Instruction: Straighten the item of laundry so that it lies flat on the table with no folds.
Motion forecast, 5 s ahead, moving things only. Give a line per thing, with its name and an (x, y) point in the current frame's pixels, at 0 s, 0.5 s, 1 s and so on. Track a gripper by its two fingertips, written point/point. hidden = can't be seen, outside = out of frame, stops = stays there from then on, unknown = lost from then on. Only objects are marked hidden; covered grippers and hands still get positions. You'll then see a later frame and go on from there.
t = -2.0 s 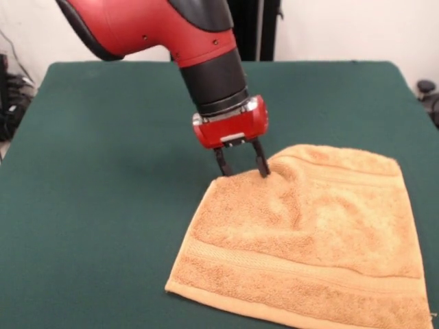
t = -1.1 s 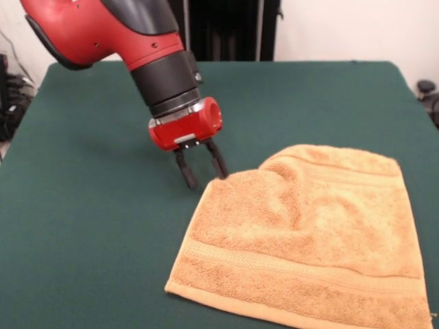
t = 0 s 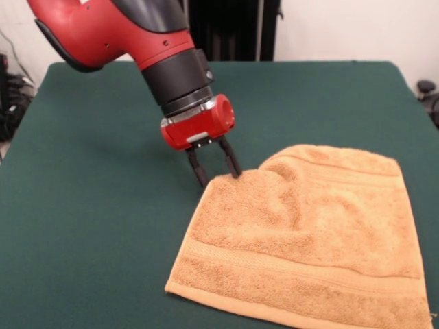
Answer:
orange towel: (311, 238) (311, 238) (311, 238) (312, 238) (315, 237) (320, 237) (323, 237) (323, 236) (297, 222) (252, 203) (245, 199)
red and black robot gripper: (206, 187)/(237, 176) (208, 187)/(238, 176) (208, 186)/(239, 175) (213, 184)/(245, 175) (224, 185)/(259, 179) (236, 186)/(274, 182) (246, 184)/(269, 186) (249, 179)/(265, 184) (225, 159)/(243, 164) (186, 141)/(203, 146) (178, 138)/(195, 144)

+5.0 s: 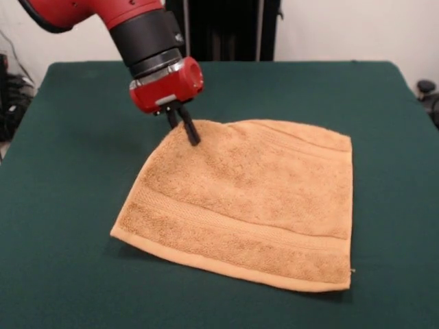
orange towel: (245, 199) (246, 191) (251, 189) (217, 180) (175, 174) (148, 193) (146, 201) (163, 204) (180, 202) stops
red and black robot gripper: (178, 138)/(195, 144) (187, 136)/(202, 142) (202, 113)/(218, 115) (171, 95)/(188, 102) (128, 87)/(146, 101) (82, 128)/(101, 141) (80, 168)/(97, 180) (130, 179)/(149, 188) (164, 182)/(185, 186) (167, 184)/(189, 187) (178, 195)/(217, 181)

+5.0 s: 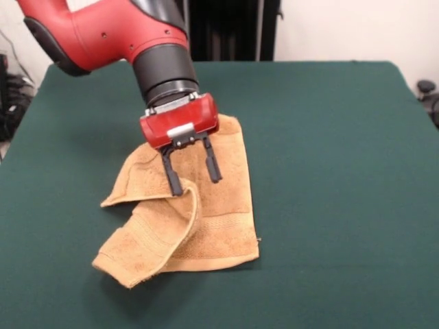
red and black robot gripper: (178, 195)/(217, 181) (194, 189)/(233, 173) (199, 180)/(234, 164) (206, 171)/(239, 153) (208, 167)/(241, 149) (197, 155)/(232, 139) (164, 137)/(198, 124) (124, 131)/(157, 120) (115, 145)/(148, 132) (136, 163)/(167, 147) (165, 172)/(195, 152)

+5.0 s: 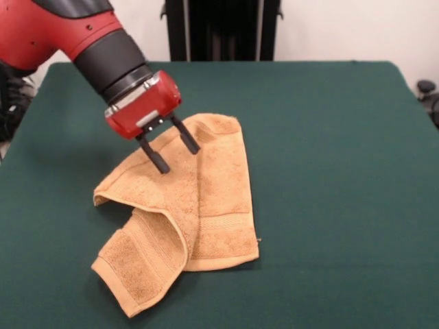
red and black robot gripper: (165, 172)/(195, 152) (144, 170)/(179, 152) (111, 173)/(147, 154) (101, 180)/(137, 161) (120, 186)/(152, 164) (139, 188)/(168, 164) (134, 186)/(163, 163) (131, 183)/(160, 160) (108, 174)/(138, 154) (84, 168)/(115, 150) (71, 164)/(102, 147)

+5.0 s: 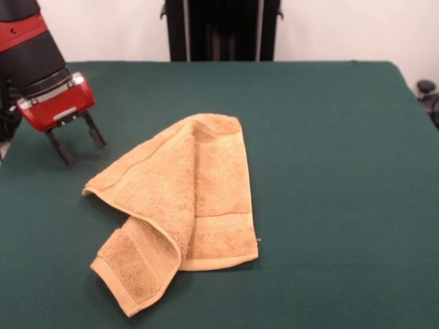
red and black robot gripper: (71, 164)/(102, 147) (56, 163)/(87, 147) (55, 164)/(87, 149) (51, 167)/(86, 155) (64, 163)/(101, 154) (80, 158)/(115, 150) (89, 161)/(122, 150) (93, 162)/(125, 151) (95, 164)/(128, 153) stops

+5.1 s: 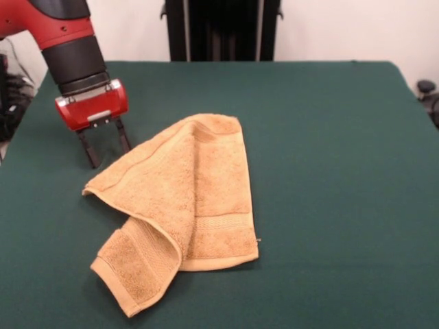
orange towel: (174, 208) (174, 208) (178, 210) (178, 211) (177, 211) (177, 211) (178, 211) (180, 212) stops
red and black robot gripper: (96, 167)/(130, 154) (107, 170)/(138, 156) (127, 168)/(157, 152) (124, 169)/(156, 153) (108, 173)/(141, 159) (97, 176)/(132, 163) (100, 178)/(135, 163) (113, 178)/(149, 164) (129, 176)/(166, 164) (125, 171)/(163, 160) (119, 170)/(157, 159)

